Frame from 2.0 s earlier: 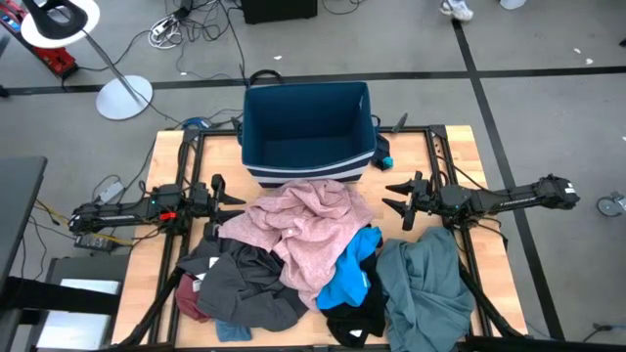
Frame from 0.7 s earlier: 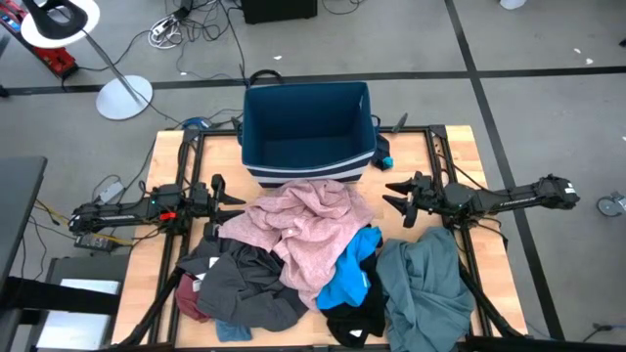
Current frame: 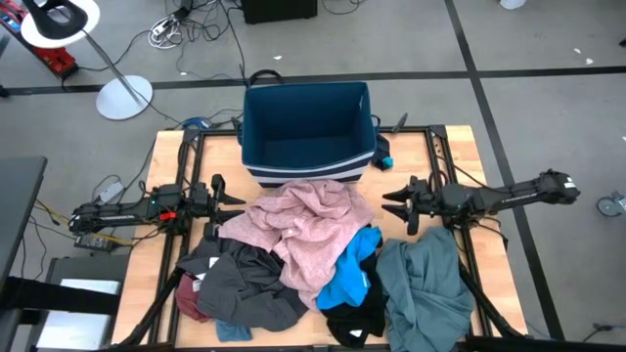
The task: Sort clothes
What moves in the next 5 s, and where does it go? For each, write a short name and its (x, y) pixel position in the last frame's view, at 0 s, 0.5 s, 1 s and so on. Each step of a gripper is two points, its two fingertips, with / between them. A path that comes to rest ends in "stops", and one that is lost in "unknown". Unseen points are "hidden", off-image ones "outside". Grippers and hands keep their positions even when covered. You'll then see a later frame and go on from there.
pink shirt: (301, 233) (301, 233) (301, 233) (301, 233) (301, 233) (301, 233) (301, 233) (295, 224) (299, 200) (316, 148) (322, 134)
robot's right gripper: (381, 206)/(382, 197) (371, 206)/(372, 196) (352, 214)/(352, 202) (327, 229)/(327, 215) (321, 244)/(319, 223) (311, 230)/(312, 220) (311, 221)/(311, 221) (310, 198)/(310, 198) (308, 148)/(308, 148) (333, 69)/(333, 69) (339, 45)/(339, 45)

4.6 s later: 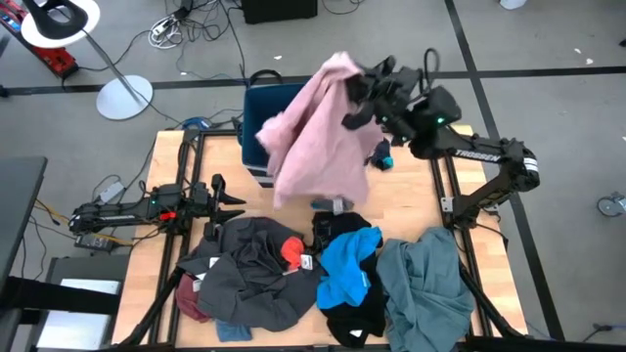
pink shirt: (320, 137) (322, 133) (324, 142) (326, 153) (325, 151) (325, 150) (325, 150) (325, 150) (325, 150) (324, 149) (320, 147)
robot's right gripper: (343, 55)/(343, 55) (326, 53)/(326, 53) (294, 97)/(294, 96) (313, 127)/(313, 127) (308, 120)/(313, 115) (324, 134)/(329, 126) (361, 145)/(366, 136) (387, 172)/(393, 165) (376, 176)/(382, 170) (367, 170)/(371, 165) (358, 148)/(358, 148)

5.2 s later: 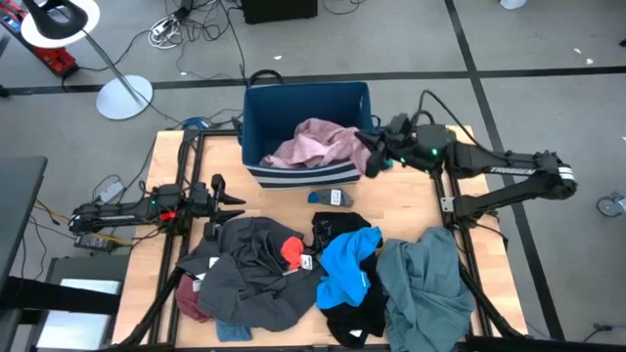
robot's left gripper: (246, 203)/(245, 211) (246, 203)/(245, 211) (246, 203)/(245, 211) (246, 203)/(245, 211) (246, 203)/(245, 211) (243, 196)/(242, 204) (260, 202)/(260, 211) (289, 227)/(288, 237) (288, 235)/(288, 244) (291, 241)/(290, 249) (294, 244)/(294, 244)
robot's right gripper: (353, 132)/(353, 132) (307, 104)/(307, 104) (311, 126)/(315, 122) (333, 138)/(338, 129) (356, 182)/(361, 172) (363, 223)/(369, 214) (368, 232)/(374, 224) (371, 234)/(377, 226) (376, 249)/(381, 241) stops

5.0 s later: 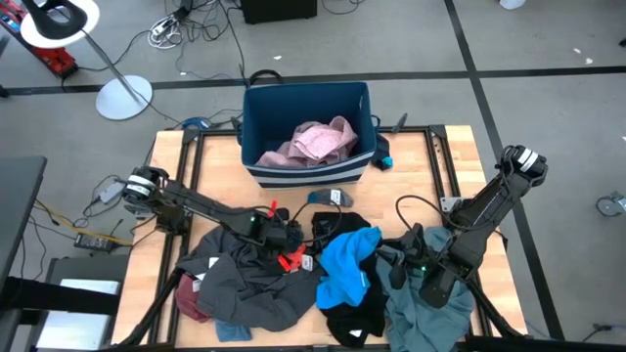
red sock: (294, 254) (310, 232) (318, 156) (295, 148) (272, 140) hidden hidden (273, 141) stops
robot's left gripper: (294, 244)/(294, 244) (303, 221)/(303, 221) (306, 143)/(306, 143) (293, 103)/(294, 105) (294, 112)/(298, 120) (300, 164)/(303, 174) (277, 189)/(279, 199) (266, 217)/(267, 226) (267, 223)/(267, 231) stops
robot's right gripper: (376, 250)/(380, 242) (376, 250)/(380, 242) (376, 250)/(380, 242) (376, 250)/(380, 241) (376, 250)/(380, 241) (376, 250)/(380, 241) (375, 251)/(379, 242) (359, 256)/(363, 247) (359, 249)/(363, 241) (347, 261)/(352, 252) (344, 260)/(344, 259)

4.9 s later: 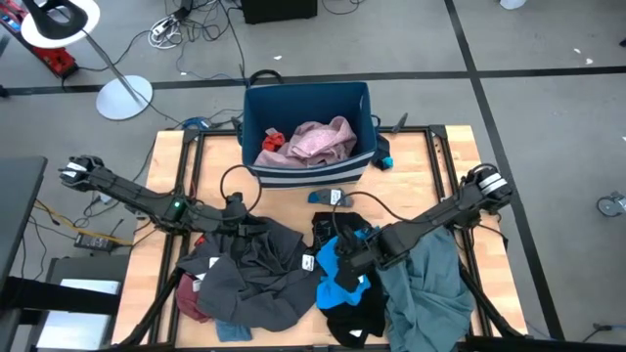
bright blue garment: (346, 269) (342, 266) (330, 214) (319, 159) (319, 123) (305, 120) (312, 134) stops
robot's right gripper: (344, 260)/(346, 258) (344, 245)/(344, 245) (330, 208)/(330, 208) (316, 145)/(316, 145) (321, 97)/(321, 97) (305, 100)/(305, 100) (306, 114)/(310, 110) (330, 143)/(334, 135) (345, 205)/(348, 195) (335, 235)/(336, 226) (330, 232)/(331, 223)

